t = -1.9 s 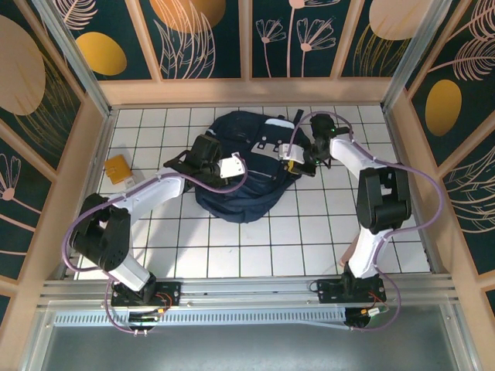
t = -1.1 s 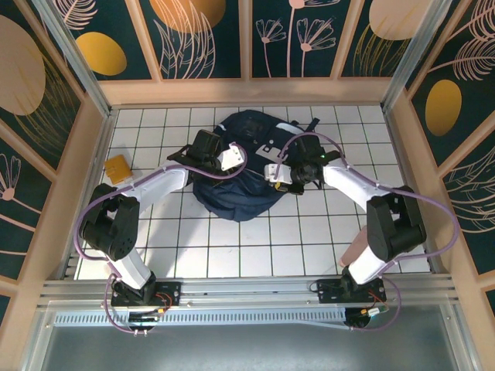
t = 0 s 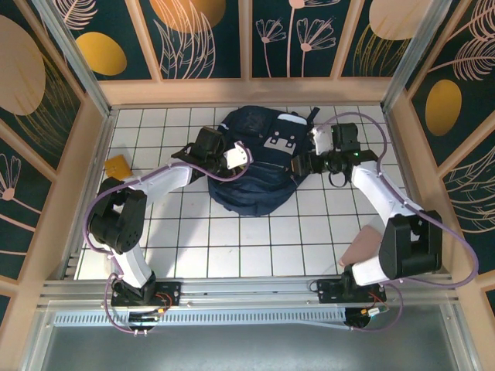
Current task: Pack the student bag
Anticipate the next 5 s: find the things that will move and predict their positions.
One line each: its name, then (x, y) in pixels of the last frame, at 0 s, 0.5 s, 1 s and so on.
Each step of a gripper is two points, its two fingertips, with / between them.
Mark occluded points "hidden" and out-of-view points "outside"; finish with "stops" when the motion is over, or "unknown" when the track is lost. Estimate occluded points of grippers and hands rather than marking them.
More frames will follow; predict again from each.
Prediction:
navy blue backpack: (259, 158) (261, 159) (261, 159) (263, 162) (266, 166) (274, 168) (275, 168) (272, 166) stops
robot's left gripper: (242, 167)/(242, 167) (245, 165)/(245, 165) (246, 165)/(246, 165) (244, 165)/(244, 165) (240, 164)/(240, 164) (249, 167)/(249, 167) (250, 169)/(250, 169) (246, 166)/(246, 166) (243, 177)/(251, 184) (252, 196)/(261, 197) (262, 194)/(262, 194)
robot's right gripper: (294, 164)/(311, 160) (292, 185)/(302, 182) (294, 180)/(294, 180) (267, 195)/(267, 195) (236, 208)/(241, 205) (269, 204)/(274, 192) (282, 198)/(283, 185) (275, 184)/(275, 184) (270, 184)/(270, 183) stops

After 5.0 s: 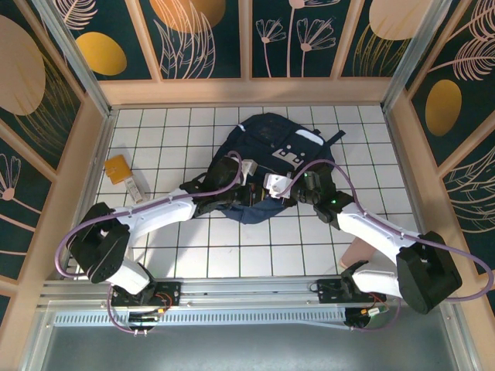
navy blue backpack: (270, 166) (269, 169) (271, 171) (272, 171) (272, 171) (274, 174) (278, 178) (281, 182) stops
robot's left gripper: (262, 194)/(262, 194) (242, 195)/(242, 195) (228, 191)/(231, 193) (249, 194)/(258, 198) (252, 196)/(252, 196) (226, 183)/(226, 183) (228, 189)/(228, 189) (243, 195)/(243, 195) (245, 197)/(245, 197) (243, 198)/(243, 198) (246, 202)/(247, 202)
robot's right gripper: (268, 183)/(268, 183) (268, 187)/(268, 187) (274, 186)/(274, 186) (274, 187)/(274, 187) (274, 187)/(274, 187) (274, 188)/(274, 188) (267, 208)/(270, 188) (254, 190)/(267, 163) (259, 195)/(265, 180) (251, 201)/(258, 183) (256, 206)/(263, 190)

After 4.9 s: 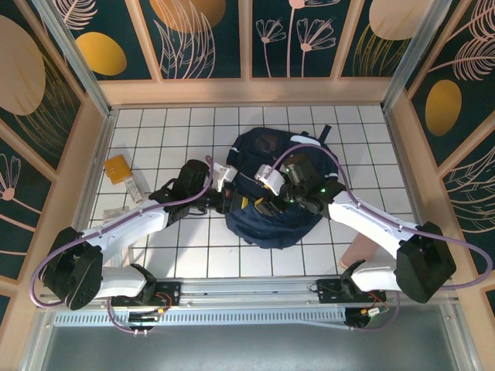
navy blue backpack: (281, 185) (279, 185) (277, 192) (281, 196) (283, 199) (282, 196) stops
robot's left gripper: (246, 201)/(246, 201) (243, 201)/(243, 201) (226, 187)/(226, 187) (239, 184)/(239, 185) (245, 191)/(245, 191) (241, 193)/(242, 193) (241, 182)/(241, 182) (219, 166)/(227, 173) (245, 173)/(249, 190) (272, 195)/(271, 213) (293, 212)/(287, 231)
robot's right gripper: (256, 204)/(264, 189) (258, 198)/(258, 198) (267, 202)/(267, 201) (264, 216)/(269, 193) (250, 211)/(262, 192) (261, 200)/(263, 198) (269, 195)/(270, 192) (269, 204)/(273, 188) (271, 204)/(292, 181) (306, 200)/(328, 205) (312, 209)/(326, 221)

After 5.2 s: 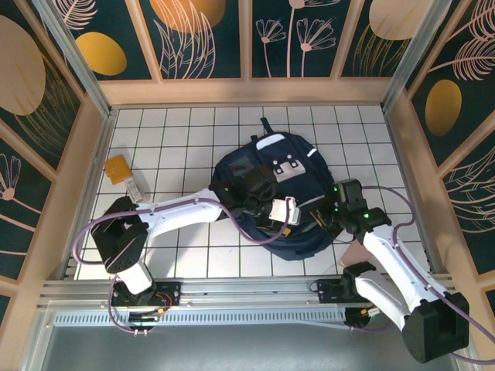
navy blue backpack: (278, 195) (272, 191) (272, 191) (270, 189) (263, 181) (252, 169) (246, 162) (247, 166) (247, 170) stops
pink pencil case: (360, 247) (360, 247) (360, 247) (360, 247) (360, 247) (360, 247) (360, 247) (350, 240) (331, 226) stops
robot's left gripper: (293, 210)/(289, 230) (286, 200)/(286, 224) (282, 187)/(288, 217) (271, 177)/(287, 204) (263, 178)/(264, 179) (241, 150)/(242, 151) (243, 141)/(244, 143) (240, 150)/(241, 151) (238, 151)/(239, 153) (237, 153)/(238, 155) (237, 156)/(238, 157)
robot's right gripper: (312, 212)/(316, 218) (304, 192)/(304, 192) (299, 179)/(299, 180) (294, 173)/(294, 173) (293, 167)/(293, 171) (344, 194)/(354, 221) (366, 223)/(376, 250) (349, 222)/(367, 243) (318, 197)/(343, 208) (315, 208)/(342, 216) (316, 217)/(343, 221)

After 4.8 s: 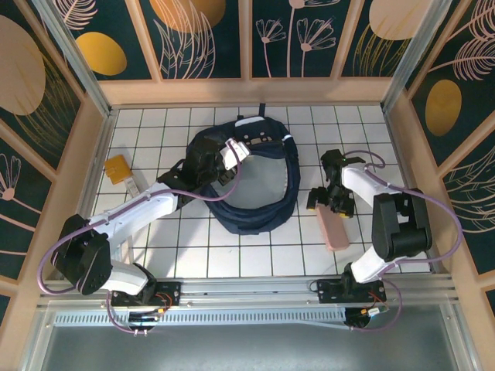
navy blue backpack: (246, 173) (246, 175) (246, 175) (251, 182) (256, 177) (259, 169) (262, 168) (261, 172) (259, 171) (262, 167) (266, 165)
pink pencil case: (332, 226) (336, 230) (332, 222) (285, 193) (255, 169) hidden (247, 149) (248, 153) hidden hidden (255, 142)
robot's left gripper: (237, 155)/(238, 157) (238, 157)/(239, 158) (237, 157)/(239, 158) (241, 142)/(242, 144) (249, 127)/(250, 128) (248, 135)/(250, 136) (246, 132)/(248, 133) (247, 130)/(248, 131) (248, 131)/(250, 132) (248, 130)/(249, 131) (252, 122)/(254, 123)
robot's right gripper: (313, 211)/(339, 216) (320, 223)/(346, 228) (331, 217)/(339, 219) (283, 178)/(288, 183) (260, 155)/(262, 162) (249, 140)/(251, 147) (252, 130)/(255, 145) (255, 149)/(258, 163) (249, 144)/(250, 151) (250, 128)/(254, 142) (261, 141)/(267, 159)

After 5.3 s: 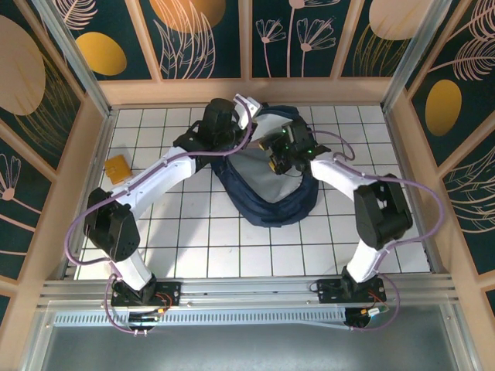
navy blue backpack: (265, 165) (261, 166) (261, 169) (261, 172) (261, 176) (261, 179) (261, 181) stops
pink pencil case: (255, 143) (253, 144) (252, 147) (253, 150) (253, 154) (253, 155) stops
clear plastic stationery box: (118, 241) (118, 241) (118, 241) (118, 241) (118, 241) (118, 241) (118, 241) (118, 241) (124, 239) (158, 227) (188, 216)
small white labelled pack: (134, 190) (134, 190) (134, 190) (134, 190) (134, 190) hidden hidden (134, 190) (134, 190) hidden (142, 184)
robot's left gripper: (250, 119)/(252, 121) (252, 128)/(253, 130) (248, 150)/(249, 152) (247, 156)/(248, 158) (244, 151)/(248, 160) (150, 154)/(181, 147) (118, 189)/(143, 172) (99, 222)/(116, 200) (109, 238)/(120, 214) (151, 221)/(164, 200) (188, 219)/(206, 201)
robot's right gripper: (262, 147)/(270, 163) (273, 179)/(289, 182) (277, 177)/(291, 152) (271, 168)/(278, 140) (272, 152)/(273, 149) (276, 153)/(277, 150) (278, 152)/(279, 149) stops

